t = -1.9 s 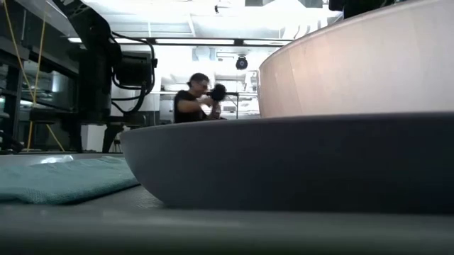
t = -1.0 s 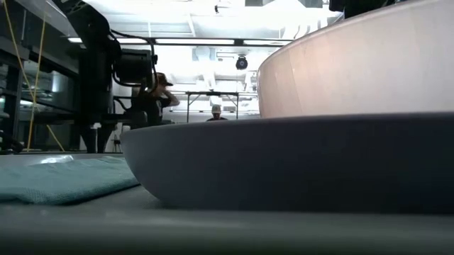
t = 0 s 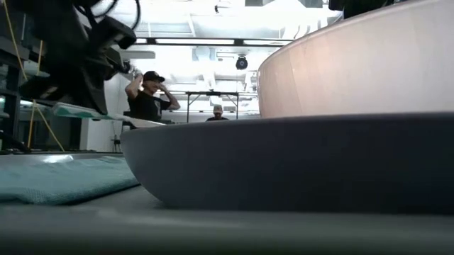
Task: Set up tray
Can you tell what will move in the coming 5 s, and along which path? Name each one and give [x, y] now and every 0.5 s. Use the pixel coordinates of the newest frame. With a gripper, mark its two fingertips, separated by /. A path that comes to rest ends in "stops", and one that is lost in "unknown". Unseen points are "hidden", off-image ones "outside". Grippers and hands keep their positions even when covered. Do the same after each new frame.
silver table knife: [108, 118] [70, 94] [69, 103] [68, 112] [67, 121] [82, 113] [91, 124] [89, 137] [86, 157] [84, 176] [84, 176]
robot's left gripper: [102, 114]/[103, 113] [64, 94]/[65, 93] [97, 100]/[98, 100] [93, 127]/[95, 127] [91, 125]/[93, 125] [110, 120]/[112, 120] [118, 129]/[121, 130] [113, 141]/[116, 142] [108, 162]/[111, 163] [91, 157]/[126, 167] [128, 105]/[168, 111]
robot's right gripper: [326, 66]/[326, 71] [325, 66]/[325, 71] [326, 66]/[327, 72] [330, 65]/[330, 72] [339, 65]/[338, 73] [353, 48]/[348, 56] [357, 43]/[351, 52] stops

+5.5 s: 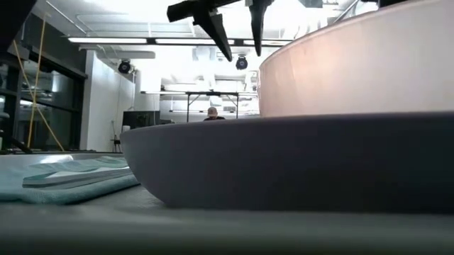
robot's left gripper: [230, 60]/[259, 54] [196, 5]/[215, 0] outside [127, 3]/outside [133, 4]/outside [133, 5]/outside [132, 6]/outside [131, 7]/outside [131, 7]/outside [131, 7]/outside [128, 4]/outside
robot's right gripper: [360, 59]/[358, 65] [366, 97]/[368, 104] [346, 129]/[356, 136] [352, 159]/[365, 163] [347, 177]/[359, 180] [346, 188]/[359, 189] [355, 189]/[357, 189] [357, 183]/[357, 183] [342, 139]/[342, 139] [338, 68]/[338, 68] [349, 24]/[349, 24]

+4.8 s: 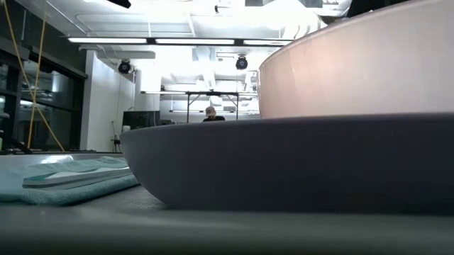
iridescent fork: hidden hidden hidden [89, 22] [82, 62] [98, 92] [69, 121] [66, 136] [68, 150] [63, 174] [62, 179]
robot's left gripper: [131, 6]/outside outside outside outside outside stops
robot's right gripper: [345, 36]/[345, 36] outside outside [148, 10]/[148, 10] [92, 77]/[92, 77] [119, 112]/[119, 112] [102, 134]/[102, 134] [106, 156]/[106, 156] [107, 156]/[107, 157] [105, 156]/[117, 162] [95, 91]/[105, 98]

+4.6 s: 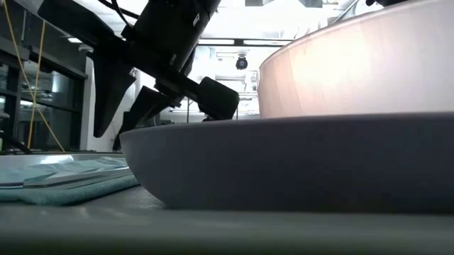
robot's right gripper: [104, 154]/[116, 161] [107, 81]/[116, 88] [173, 71]/[179, 75] [184, 101]/[194, 107] [184, 135]/[194, 140] [197, 143]/[207, 147] [199, 145]/[215, 152] [190, 159]/[207, 167] [191, 166]/[208, 174] [192, 169]/[203, 174] [192, 169]/[202, 174]

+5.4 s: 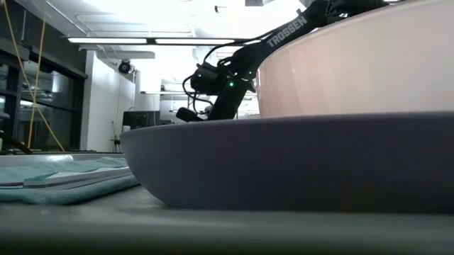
robot's left gripper: outside outside outside outside outside outside outside [173, 55]/[185, 41] [176, 122]/[192, 113] [182, 127]/[198, 126] [189, 138]/[207, 136]
robot's right gripper: [196, 171]/[199, 173] [199, 173]/[199, 173] [198, 173]/[198, 173] [194, 163]/[194, 163] [189, 158]/[189, 158] [187, 97]/[187, 97] [282, 26]/[282, 26] outside outside stops

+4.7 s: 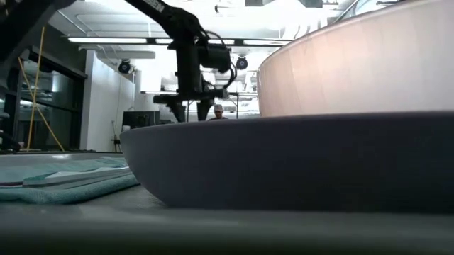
metal spoon: hidden hidden hidden hidden hidden hidden hidden hidden [175, 98] [132, 67] [91, 72]
robot's left gripper: [186, 131]/[203, 130] [183, 140]/[201, 140] [185, 159]/[205, 159] [185, 162]/[205, 162] [188, 165]/[207, 165] [195, 165]/[199, 165] [193, 163]/[193, 163] [196, 144]/[196, 144] [185, 96]/[185, 96] [140, 60]/[140, 60] [95, 83]/[95, 83]
robot's right gripper: outside [341, 0]/[341, 0] [344, 1]/[344, 1] outside outside outside stops

